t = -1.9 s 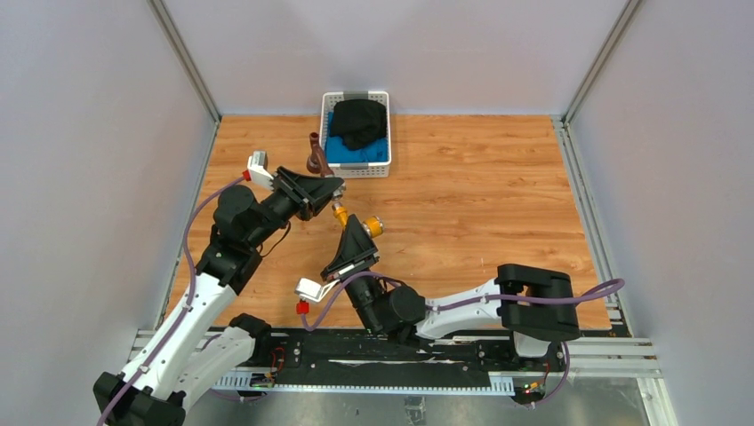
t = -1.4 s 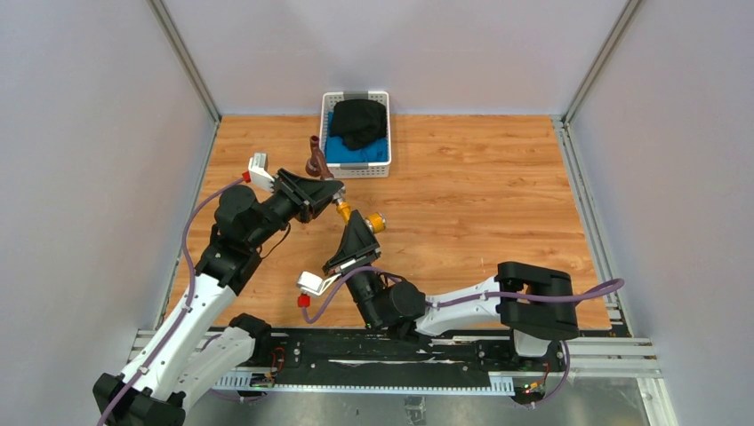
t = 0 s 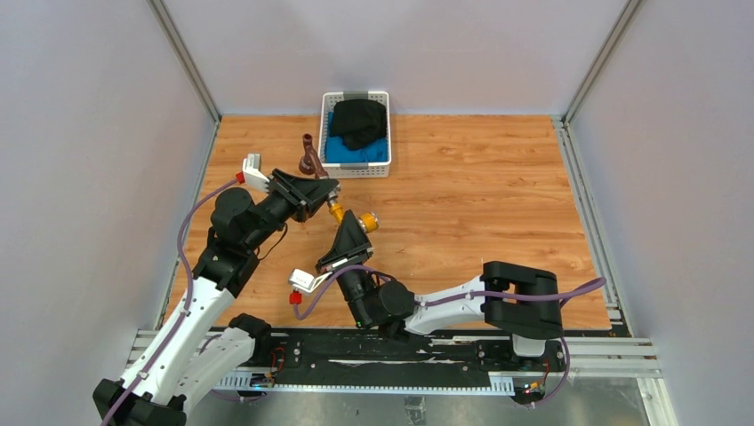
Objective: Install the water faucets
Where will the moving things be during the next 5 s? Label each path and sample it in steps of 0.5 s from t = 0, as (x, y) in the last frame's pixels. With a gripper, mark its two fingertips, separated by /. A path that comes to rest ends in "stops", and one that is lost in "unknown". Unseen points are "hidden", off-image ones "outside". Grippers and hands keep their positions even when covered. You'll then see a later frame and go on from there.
brown faucet: (316, 164) (316, 163) (316, 163) (316, 162) (313, 162) (309, 165) (305, 170) (302, 173) (300, 174) (298, 176) (304, 180)

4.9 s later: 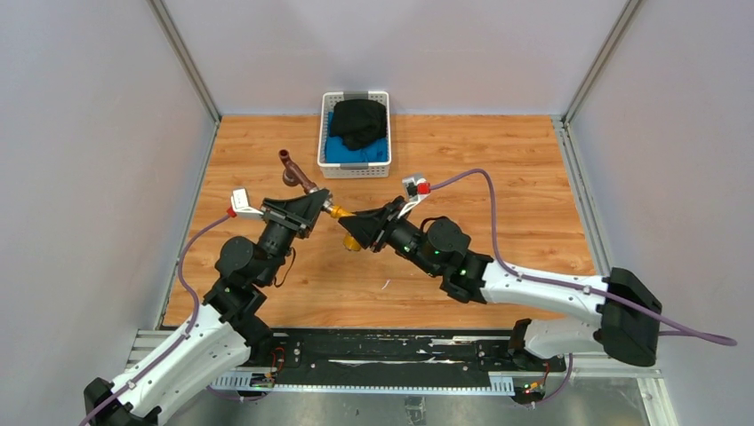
brown faucet: (300, 177) (334, 215) (340, 222) hidden hidden (342, 242) (339, 242) (339, 242) (340, 242) (338, 235) (320, 188)
yellow faucet: (350, 224) (457, 211) (471, 222) (479, 229) (483, 232) (485, 233) (485, 233) (485, 233) (484, 233) (477, 234) (435, 236)
robot's left gripper: (326, 192)/(326, 189) (346, 235)/(351, 232) (351, 245)/(356, 241) (350, 247)/(356, 242) (347, 256)/(358, 248) (350, 248)/(368, 233) (344, 256)/(364, 242) (345, 256)/(359, 247) (347, 257)/(358, 251) (350, 256)/(358, 252) (348, 189)/(354, 184)
robot's right gripper: (343, 214)/(349, 211) (450, 203)/(458, 202) (466, 216)/(475, 215) (474, 220)/(483, 219) (478, 224)/(487, 224) (480, 226)/(489, 225) (479, 227)/(488, 227) (479, 228)/(488, 227) (478, 229)/(487, 228) (476, 229)/(485, 229) (436, 225)/(444, 219)

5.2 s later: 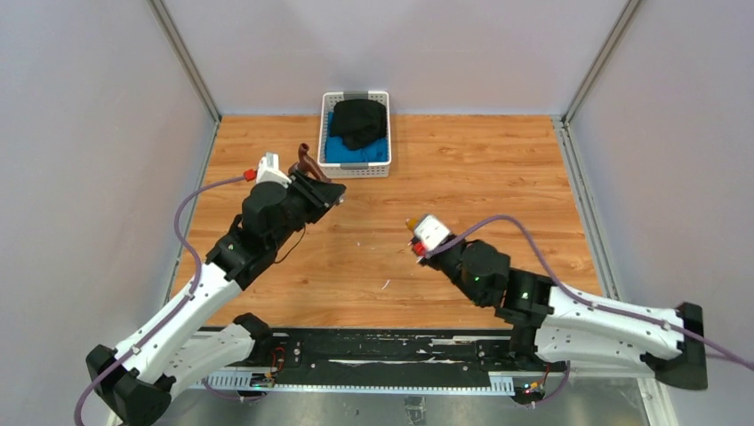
brown faucet: (315, 174) (312, 178) (311, 183) (312, 183) (312, 183) (313, 185) (313, 187) (314, 189) (315, 188) stops
yellow faucet: (422, 237) (389, 244) (357, 251) (351, 247) (346, 245) (346, 245) (346, 245) (345, 247) (344, 246) (344, 244) (345, 239)
robot's left gripper: (337, 189)/(342, 184) (324, 201)/(327, 195) (332, 200)/(335, 194) (335, 205)/(338, 200) (333, 205)/(336, 200) (333, 208)/(336, 203) (333, 210)/(336, 206) (332, 214)/(336, 210) (332, 213)/(336, 209) stops
robot's right gripper: (415, 227)/(422, 220) (361, 234)/(362, 230) (342, 250)/(342, 248) (329, 251)/(328, 250) (332, 243)/(332, 242) (332, 243)/(331, 242) (332, 243)/(331, 242) (330, 245)/(330, 243) (328, 244)/(327, 242) (330, 241)/(332, 238) (331, 237)/(333, 233)

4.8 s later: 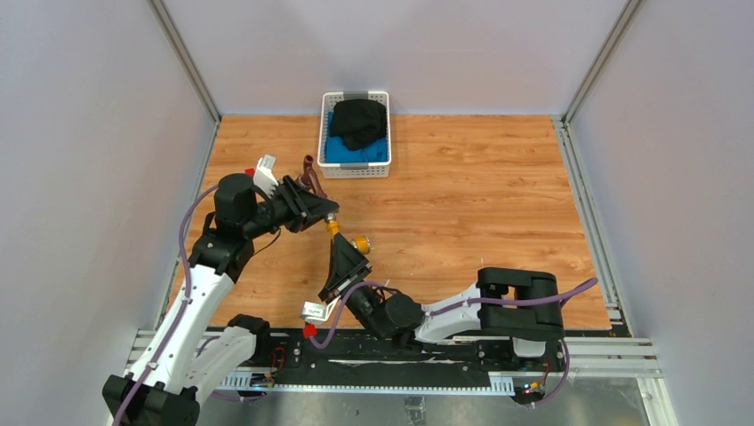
brown faucet: (313, 185) (310, 180) (311, 176) (310, 172) (304, 171) (293, 174) (284, 177) (275, 182) (268, 185) (265, 186) (266, 192)
yellow faucet: (345, 241) (344, 235) (340, 232) (338, 230) (335, 229) (329, 231) (322, 234) (317, 237) (314, 236) (321, 233) (370, 228)
robot's left gripper: (334, 209)/(337, 204) (333, 203)/(336, 198) (329, 198)/(331, 193) (329, 193)/(329, 188) (325, 193)/(325, 189) (315, 195)/(317, 191) (305, 201)/(309, 198) (300, 203)/(302, 200) (298, 204)/(300, 201) (295, 202)/(296, 200) (291, 205)/(294, 202)
robot's right gripper: (331, 238)/(333, 234) (331, 232)/(335, 227) (330, 225)/(337, 220) (329, 219)/(337, 213) (326, 219)/(335, 214) (320, 222)/(329, 216) (317, 229)/(325, 223) (310, 230)/(319, 224) (306, 233)/(314, 227) (306, 230)/(314, 224) (359, 217)/(366, 213)

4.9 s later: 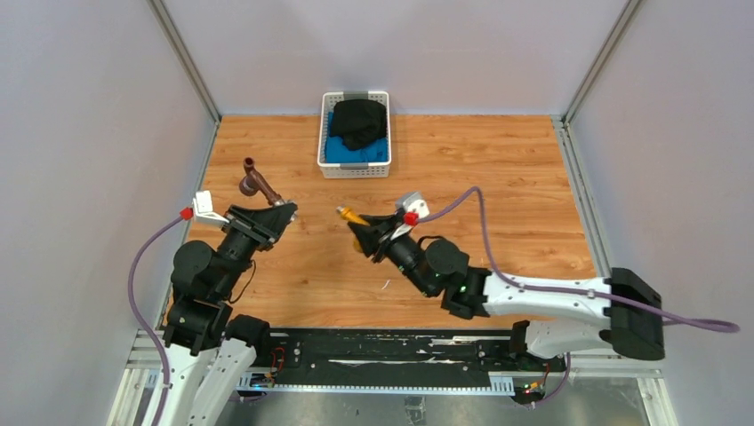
brown faucet: (263, 188) (299, 223) (305, 223) (322, 223) (338, 223) (349, 224) (356, 223) stops
yellow faucet: (360, 227) (449, 234) (449, 245) (452, 246) (455, 247) (459, 247) (459, 247) (441, 250) (414, 253) (408, 249) (409, 246)
robot's left gripper: (290, 205)/(293, 202) (312, 244)/(319, 240) (319, 236)/(325, 233) (346, 232)/(351, 229) (358, 236)/(361, 231) (365, 245)/(370, 229) (354, 249)/(359, 232) (360, 217)/(372, 209) (376, 229)/(384, 244) (382, 240)/(383, 254) (385, 245)/(385, 246)
robot's right gripper: (347, 224)/(354, 219) (442, 231)/(450, 228) (440, 247)/(447, 243) (446, 245)/(454, 243) (447, 242)/(454, 239) (451, 239)/(459, 237) (452, 240)/(459, 237) (422, 239)/(427, 234) (401, 249)/(401, 244) (395, 244)/(394, 240) (395, 244)/(394, 240)

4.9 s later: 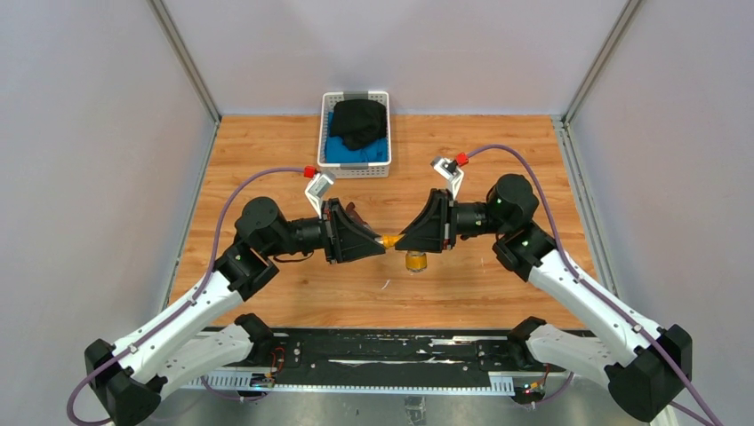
yellow faucet: (409, 248) (407, 226) (406, 226) (405, 226) (402, 227) (402, 227) (402, 226) (402, 226) (402, 227) (388, 223) (378, 218)
robot's left gripper: (385, 245)/(385, 247) (383, 237)/(384, 239) (383, 238)/(384, 241) (378, 235)/(382, 242) (352, 218)/(368, 251) (362, 207)/(377, 237) (375, 210)/(385, 232) (381, 214)/(386, 225) (379, 217)/(385, 229) (364, 236)/(370, 248) (370, 224)/(375, 233)
robot's right gripper: (395, 244)/(394, 240) (397, 247)/(395, 240) (400, 251)/(398, 241) (395, 240)/(395, 235) (390, 232)/(392, 237) (389, 227)/(392, 234) (388, 226)/(391, 233) (388, 227)/(391, 234) (388, 225)/(392, 237) (414, 210)/(419, 220) (444, 231)/(453, 208)

